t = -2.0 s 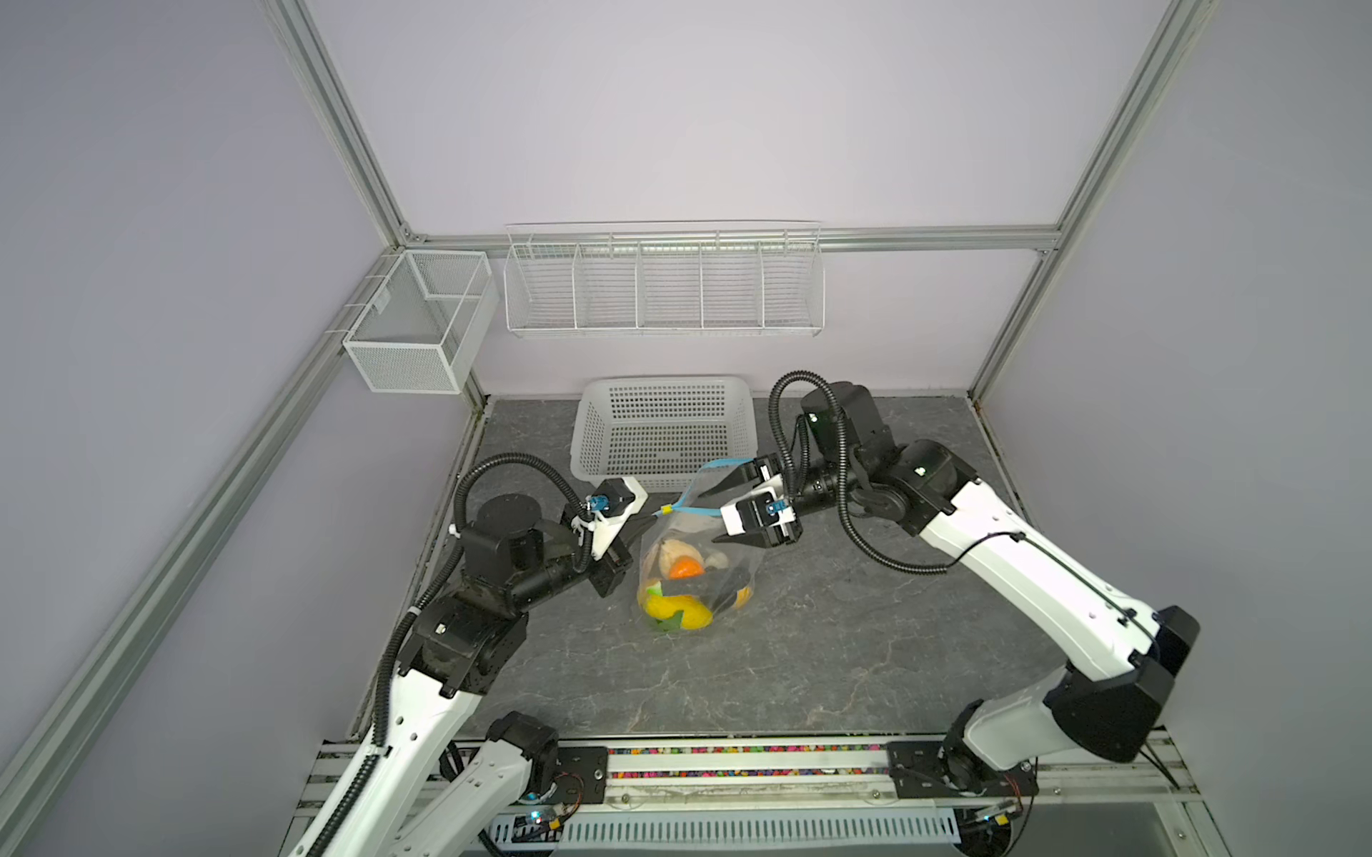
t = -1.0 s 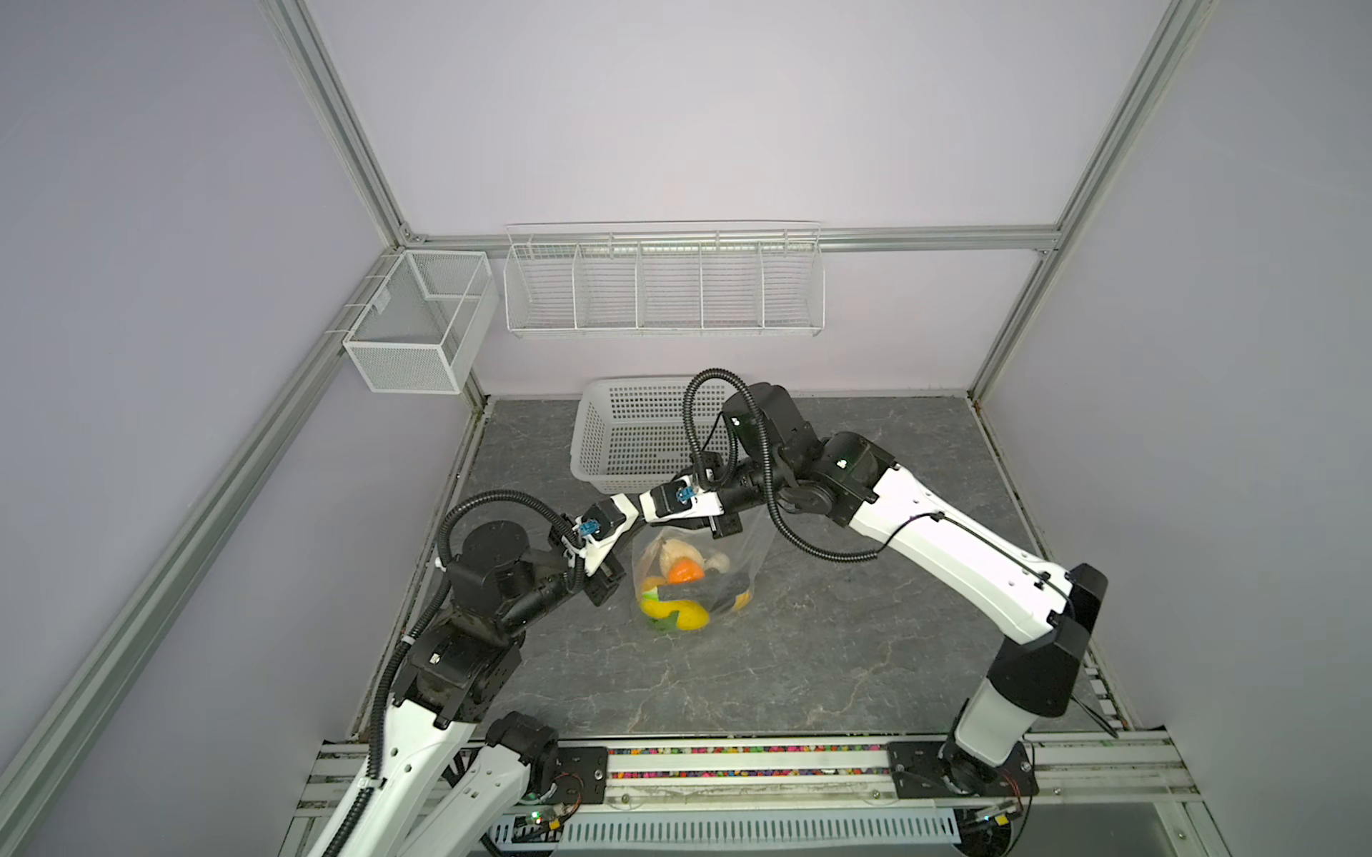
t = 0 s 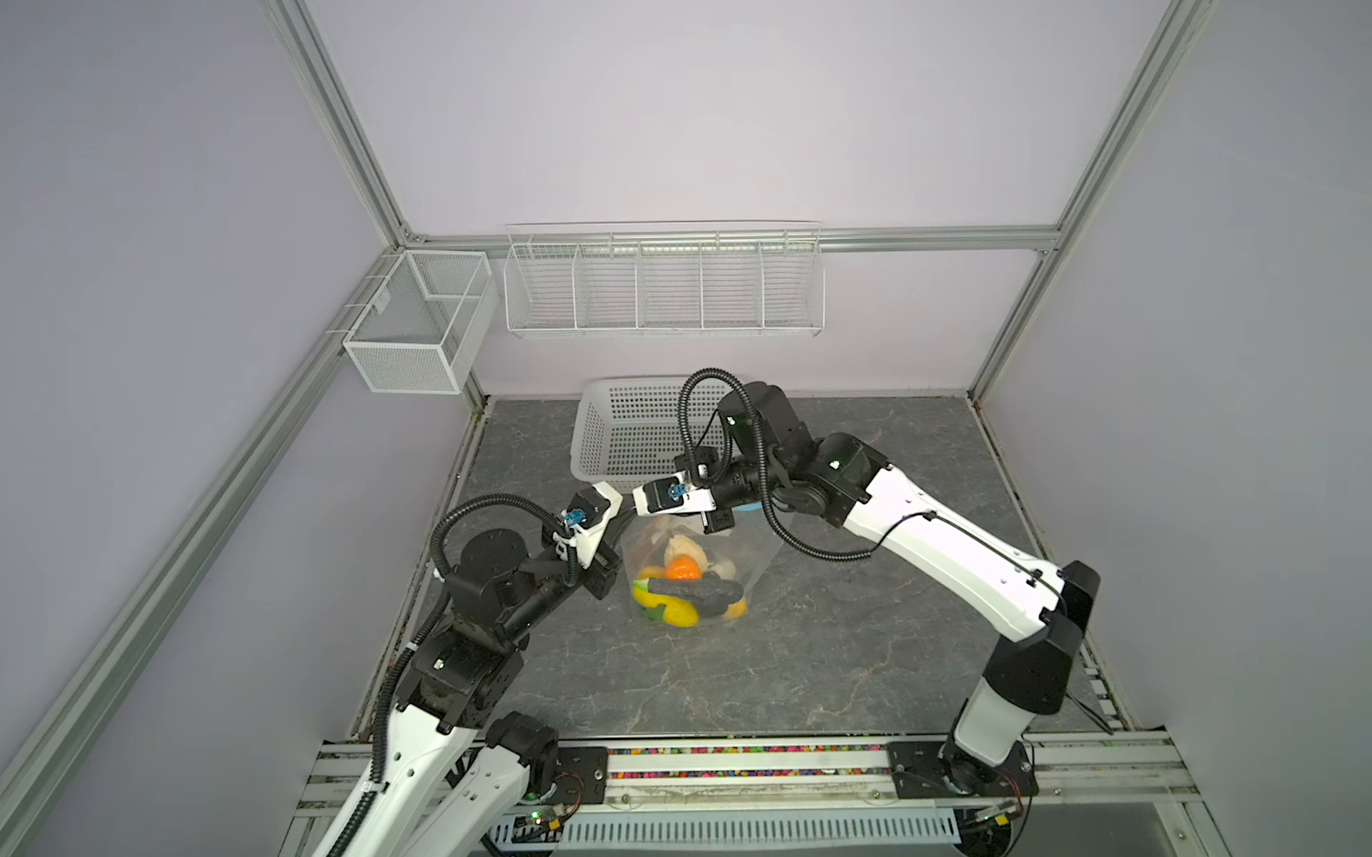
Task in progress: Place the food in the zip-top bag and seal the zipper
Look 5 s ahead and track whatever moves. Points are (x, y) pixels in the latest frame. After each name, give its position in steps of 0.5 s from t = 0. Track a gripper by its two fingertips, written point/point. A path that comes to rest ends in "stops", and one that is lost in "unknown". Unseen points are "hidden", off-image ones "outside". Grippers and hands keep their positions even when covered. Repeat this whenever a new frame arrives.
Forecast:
clear zip-top bag with blue zipper: (692, 559) (690, 557) (686, 555) (667, 555) (650, 554) (642, 551) (638, 548) (637, 546) (641, 544) (650, 544) (666, 533)
orange fruit: (682, 570) (677, 568) (672, 566) (659, 566) (646, 567) (642, 564) (640, 561) (639, 558) (639, 557) (639, 557) (656, 547)
long yellow vegetable: (673, 608) (664, 604) (655, 600) (645, 603) (634, 603) (632, 601) (632, 599) (632, 597) (631, 595) (629, 594) (644, 583)
round yellow lemon: (733, 606) (725, 610) (717, 612) (710, 607) (700, 603) (699, 601) (698, 596) (697, 591) (695, 592) (690, 595) (705, 588)
round beige potato: (684, 555) (685, 554) (685, 552) (674, 551) (662, 552) (660, 549) (657, 546) (654, 544) (653, 544) (650, 544) (668, 535)
dark eggplant: (695, 593) (686, 591) (678, 589) (663, 589) (651, 588) (650, 586) (649, 581) (648, 578) (650, 578) (651, 578) (668, 570)
left gripper: (632, 501)/(635, 508) (621, 497)/(623, 503) (607, 493)/(609, 500) (577, 496)/(579, 502) (556, 497)/(558, 503) (547, 498)/(550, 504) (544, 499)/(546, 506) (544, 498)/(546, 505) (552, 496)/(555, 503) (568, 493)/(572, 502) (586, 490)/(591, 519)
right gripper: (639, 501)/(643, 512) (635, 499)/(640, 509) (633, 498)/(637, 506) (642, 501)/(645, 510) (657, 499)/(659, 508) (676, 493)/(678, 501) (690, 487)/(692, 496) (698, 483)/(700, 492) (692, 483)/(695, 492) (667, 486)/(669, 494) (676, 476)/(678, 484)

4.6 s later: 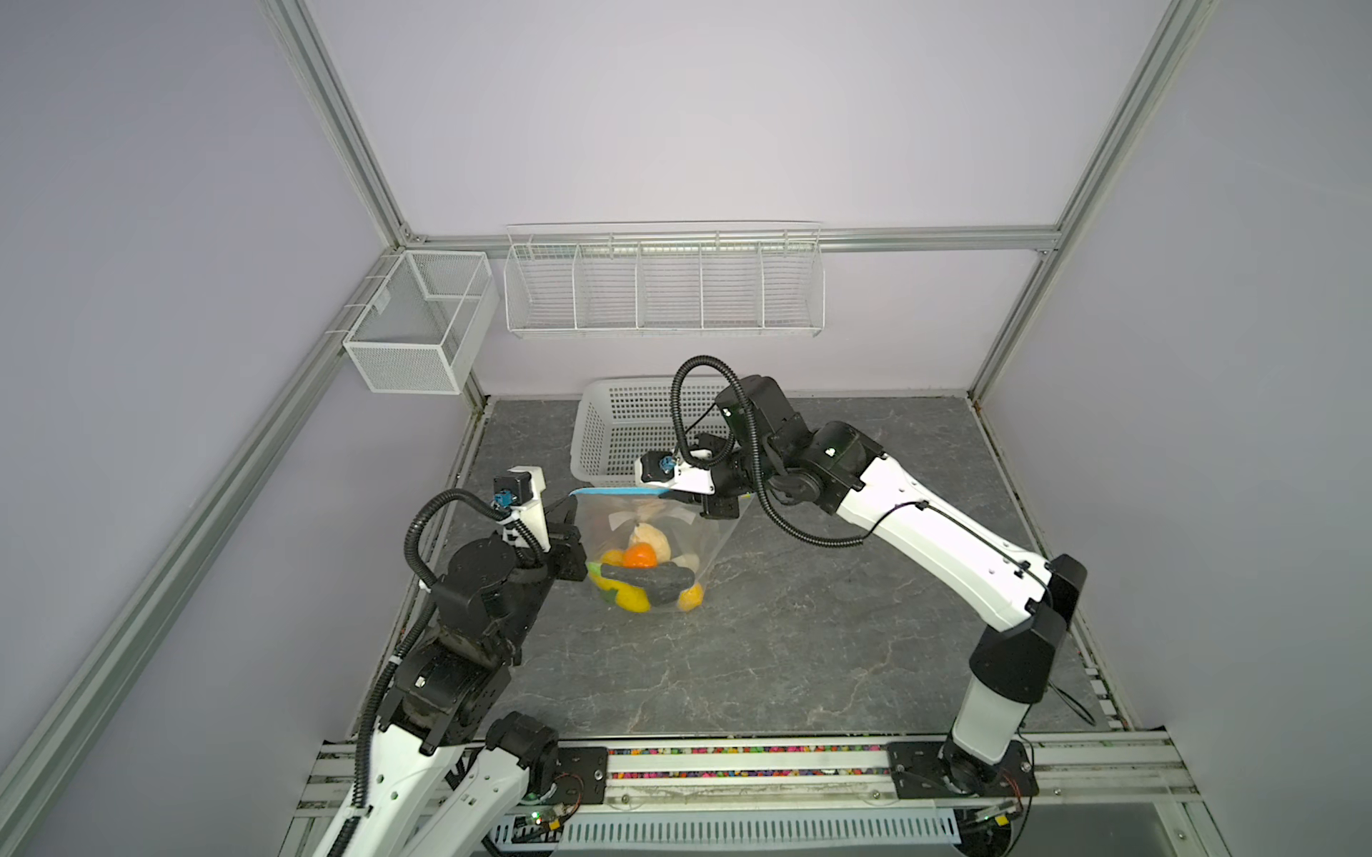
clear zip-top bag with blue zipper: (652, 544) (671, 529) (690, 516) (710, 513) (729, 510) (736, 530) (752, 553) (776, 568) (785, 575) stops
orange fruit: (639, 557) (663, 544) (686, 532) (705, 526) (725, 520) (709, 537) (714, 553) (754, 552) (780, 543) stops
long yellow vegetable: (628, 593) (650, 579) (671, 562) (692, 531) (714, 501) (691, 521) (686, 541) (719, 547) (737, 556) stops
round yellow lemon: (688, 596) (711, 585) (729, 577) (730, 580) (731, 582) (693, 601) (674, 614) (695, 610) (708, 610) stops
round beige potato: (650, 544) (675, 531) (699, 521) (721, 524) (744, 527) (730, 547) (720, 570) (745, 577) (763, 579) stops
dark eggplant: (652, 578) (674, 567) (696, 557) (712, 554) (728, 551) (703, 568) (694, 583) (718, 587) (731, 593) stops
left gripper: (572, 493)/(577, 501) (591, 489)/(596, 525) (607, 488)/(611, 545) (608, 498)/(614, 550) (609, 508)/(617, 554) (616, 512)/(625, 552) (644, 518)/(648, 553) (689, 541)/(689, 572) (716, 559)/(712, 585) (729, 565)/(721, 589) (740, 578)/(733, 603)
right gripper: (660, 486)/(662, 495) (682, 472)/(684, 481) (701, 461)/(703, 469) (710, 461)/(712, 469) (719, 461)/(721, 469) (766, 486)/(769, 495) (822, 527)/(825, 537) (854, 557)/(856, 568) (851, 549)/(854, 564) (838, 529)/(846, 549) (828, 525)/(839, 548)

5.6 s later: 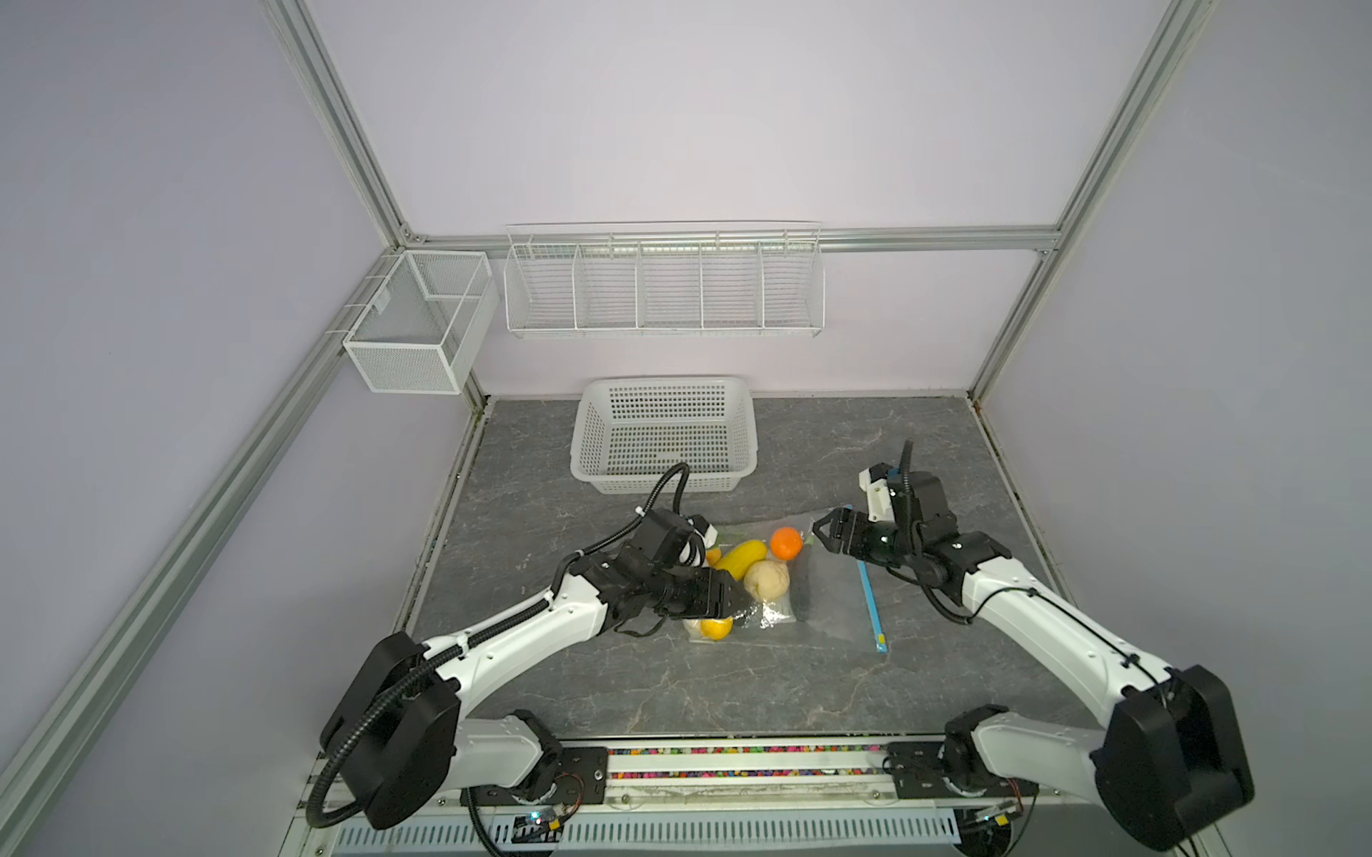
left gripper: (750, 591)/(742, 613) (752, 596)/(742, 617) (742, 587)/(735, 611) (645, 536)/(645, 581) (608, 525)/(612, 564) (571, 514)/(579, 548) (564, 508)/(572, 540) stops
right gripper: (812, 525)/(827, 551) (802, 521)/(817, 546) (812, 503)/(825, 538) (849, 499)/(853, 538) (860, 511)/(865, 546) (870, 523)/(877, 553) (881, 519)/(886, 549) (889, 514)/(893, 545) stops

